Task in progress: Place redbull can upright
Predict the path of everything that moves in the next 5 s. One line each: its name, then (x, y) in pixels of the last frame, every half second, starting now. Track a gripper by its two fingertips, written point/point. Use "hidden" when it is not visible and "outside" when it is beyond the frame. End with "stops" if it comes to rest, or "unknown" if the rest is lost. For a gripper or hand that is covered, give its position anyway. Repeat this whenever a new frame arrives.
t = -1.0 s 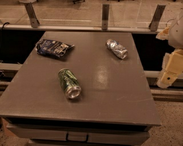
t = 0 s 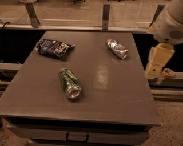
dented silver Red Bull can: (117, 49) (117, 49) (117, 49) (117, 49) (117, 49) (118, 48) (119, 48) (117, 42) (112, 32) (105, 27) (103, 24)
robot gripper with yellow fingers: (150, 78)/(147, 73) (129, 65)/(128, 60) (118, 58)/(119, 53) (112, 53)/(115, 49) (106, 49)/(112, 44) (108, 49)/(113, 44) (110, 50)/(114, 44) (107, 43)/(112, 38) (103, 33)/(107, 28) (97, 27)/(100, 21) (97, 23)/(99, 17)

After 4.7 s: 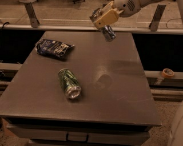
dented silver Red Bull can: (103, 25) (103, 24) (103, 25) (102, 29) (104, 35) (103, 41) (103, 47) (103, 52) (105, 53) stops
robot gripper with yellow fingers: (96, 25)/(99, 19) (97, 22)/(100, 16) (98, 23)/(100, 16) (98, 26)/(100, 19) (101, 33)/(103, 26) (101, 40)/(103, 32) (101, 46)/(102, 38) (101, 51)/(102, 43) (103, 55)/(100, 44) (109, 61)/(98, 42) (123, 56)/(114, 30)

